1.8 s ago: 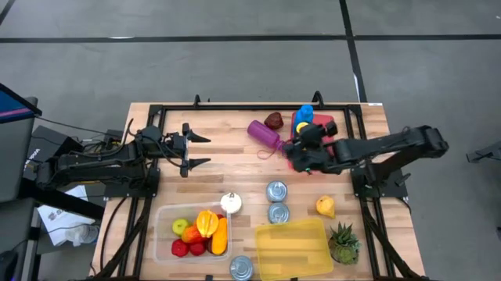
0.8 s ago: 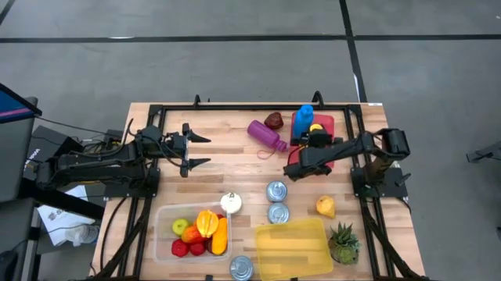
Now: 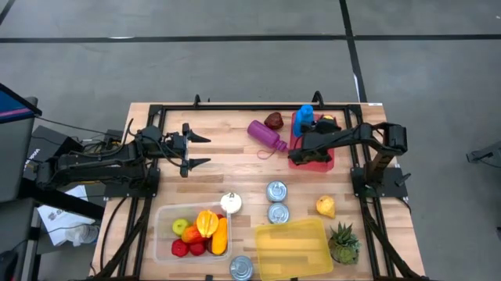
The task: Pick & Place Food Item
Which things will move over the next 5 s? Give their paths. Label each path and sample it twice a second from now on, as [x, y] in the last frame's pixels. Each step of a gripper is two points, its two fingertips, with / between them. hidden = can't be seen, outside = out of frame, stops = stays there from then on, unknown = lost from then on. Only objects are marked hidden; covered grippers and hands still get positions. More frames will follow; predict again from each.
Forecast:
robot's left gripper: [212, 141]/[211, 159] [212, 141]/[211, 159] [212, 142]/[211, 159] [212, 142]/[211, 159] [212, 142]/[211, 159] [220, 148]/[219, 165] [239, 143]/[238, 160] [236, 147]/[234, 164] [241, 150]/[238, 166] [258, 139]/[253, 154] [264, 129]/[260, 144]
robot's right gripper: [322, 115]/[332, 117] [322, 118]/[332, 120] [316, 120]/[333, 123] [315, 116]/[331, 119] [318, 111]/[335, 113] [305, 128]/[323, 121] [288, 170]/[302, 156] [265, 226]/[261, 203] [277, 215]/[272, 195] [282, 213]/[278, 192] [287, 215]/[283, 195]

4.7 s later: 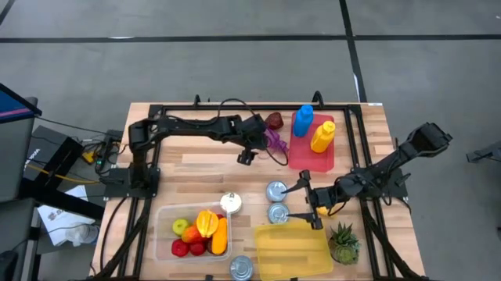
purple bottle: [266, 136] [266, 137] [264, 139] [263, 140] [265, 143] [265, 143] [258, 139] [250, 145] [248, 151] stops
robot's left gripper: [262, 137]/[257, 152] [263, 127]/[259, 142] [262, 127]/[259, 141] [257, 131]/[254, 145] [258, 139]/[256, 152] [254, 142]/[254, 149] [247, 133]/[248, 140] [237, 144]/[237, 151] [237, 148]/[237, 155] stops
robot's right gripper: [286, 215]/[282, 194] [287, 216]/[282, 195] [286, 214]/[282, 193] [286, 214]/[282, 193] [286, 211]/[282, 190] [286, 210]/[282, 190] [282, 197]/[283, 177] [268, 170]/[273, 151] [271, 159]/[277, 139] [261, 158]/[268, 139] [259, 157]/[264, 142]

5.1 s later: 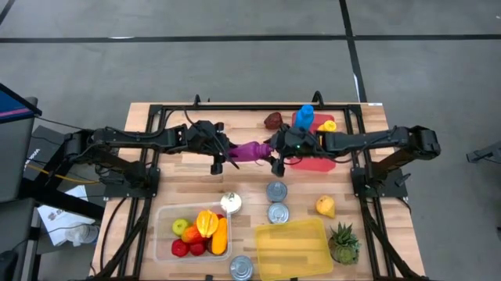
purple bottle: [248, 152] [247, 155] [254, 158] [280, 153] [298, 142] [300, 143] [302, 144] [302, 148] [301, 151] stops
robot's left gripper: [238, 149]/[237, 156] [237, 149]/[236, 159] [222, 140]/[222, 156] [220, 143]/[219, 158] stops
robot's right gripper: [259, 158]/[263, 143] [260, 161]/[262, 151] [267, 162]/[270, 151] [290, 155]/[294, 145] [307, 146]/[312, 136] [313, 149]/[318, 139] [312, 148]/[317, 139] [310, 150]/[313, 141] [305, 152]/[308, 143] [303, 155]/[308, 140] [293, 147]/[298, 132]

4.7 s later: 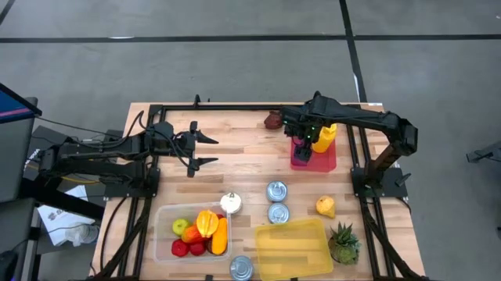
robot's left gripper: [219, 144]/[219, 159] [219, 144]/[219, 159] [219, 144]/[219, 159] [231, 147]/[230, 161] [258, 126]/[260, 140] [270, 114]/[272, 131] [270, 107]/[274, 122] [273, 114]/[275, 129] [259, 116]/[258, 125] [225, 137]/[225, 137] [224, 142]/[224, 142]
robot's right gripper: [301, 153]/[306, 139] [279, 144]/[283, 128] [233, 177]/[232, 154] [271, 191]/[275, 170] [286, 199]/[292, 179] [287, 200]/[292, 181] [287, 200]/[292, 181] [286, 196]/[292, 177] [276, 173]/[283, 158] [266, 112]/[269, 108] [257, 100]/[257, 100]

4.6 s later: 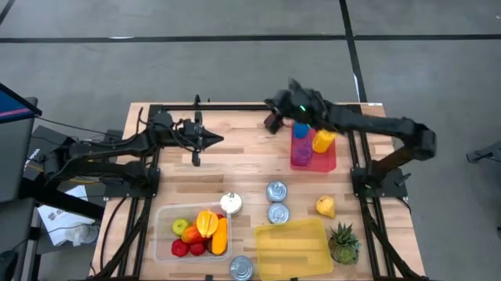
dark red fruit: [274, 121] [274, 121] [274, 121] [274, 121] [267, 125] [251, 133] [240, 136] [239, 132] [237, 128] stops
robot's left gripper: [224, 139]/[224, 139] [224, 142]/[224, 142] [224, 143]/[224, 143] [224, 143]/[224, 143] [224, 143]/[224, 143] [224, 144]/[224, 144] [216, 145]/[216, 145] stops
robot's right gripper: [264, 102]/[264, 102] [258, 101]/[258, 101] [269, 106]/[269, 106] [274, 108]/[274, 108] [280, 119]/[280, 119] [262, 135]/[262, 135] [213, 130]/[213, 130] [170, 149]/[170, 149] [168, 150]/[168, 150] [176, 204]/[176, 204] [241, 173]/[241, 173]

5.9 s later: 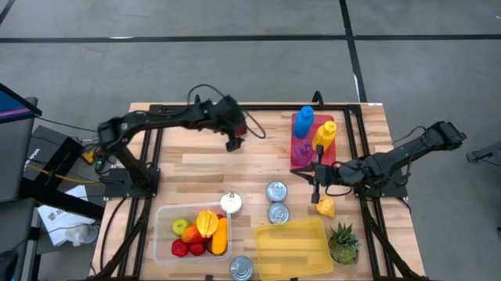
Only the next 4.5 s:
dark red fruit: [237, 128] [237, 128] [237, 128] [235, 138] [232, 149] [209, 180] [182, 210] [176, 221] [176, 220] [177, 215]
robot's left gripper: [240, 123]/[244, 141] [238, 118]/[243, 135] [235, 123]/[240, 139] [237, 127]/[240, 136] [241, 128]/[244, 140] [211, 175]/[208, 189] [184, 203]/[178, 216] [179, 213]/[172, 226] [184, 210]/[175, 232] [184, 211]/[173, 232]
robot's right gripper: [290, 171]/[290, 171] [292, 173]/[292, 173] [292, 173]/[292, 173] [292, 173]/[292, 173] [291, 173]/[291, 173] [289, 175]/[289, 175] [289, 175]/[289, 175] [286, 182]/[286, 182] [284, 197]/[284, 193] [292, 208]/[295, 192]

